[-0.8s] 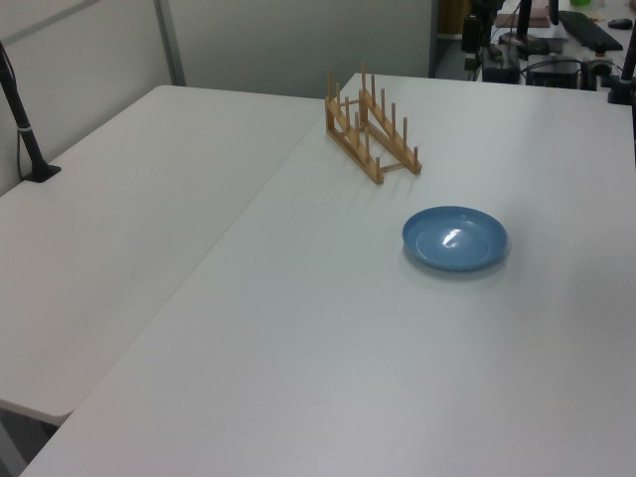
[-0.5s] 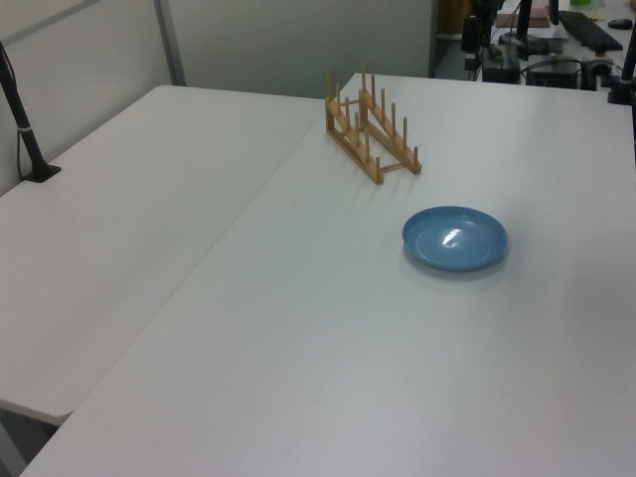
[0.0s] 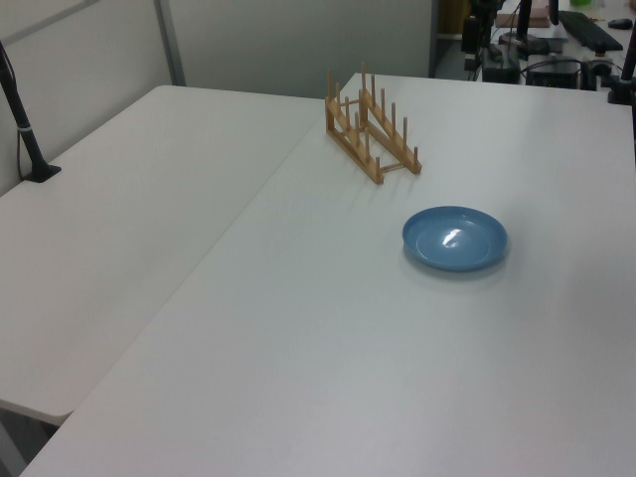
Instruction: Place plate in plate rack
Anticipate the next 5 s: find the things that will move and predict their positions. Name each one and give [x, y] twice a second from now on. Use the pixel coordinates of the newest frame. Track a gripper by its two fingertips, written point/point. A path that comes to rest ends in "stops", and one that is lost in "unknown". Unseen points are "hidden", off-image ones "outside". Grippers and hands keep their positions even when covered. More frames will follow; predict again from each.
blue plate: [455, 238] [455, 238] [455, 238] [455, 238] [455, 238] [453, 237] [436, 216] [412, 170] [383, 106] [369, 68] [366, 47]
gripper: [482, 48]/[470, 69] [481, 53]/[469, 75] [470, 102]/[468, 125] [453, 170]/[454, 190] [453, 195]/[455, 209] [451, 206]/[451, 213] [433, 183]/[433, 184] [422, 139]/[422, 140] [399, 69]/[399, 70] [393, 24]/[392, 25] [395, 20]/[394, 21]

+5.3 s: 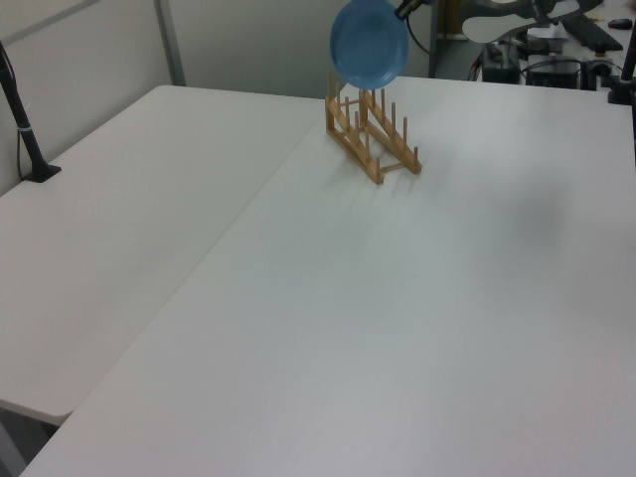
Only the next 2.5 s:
blue plate: [369, 43] [370, 68] [369, 80] [370, 96] stops
gripper: [399, 14]/[398, 15] [397, 38]/[397, 39] [394, 47]/[393, 48] [392, 42]/[383, 56] [391, 28]/[368, 54] [397, 45]/[367, 60]

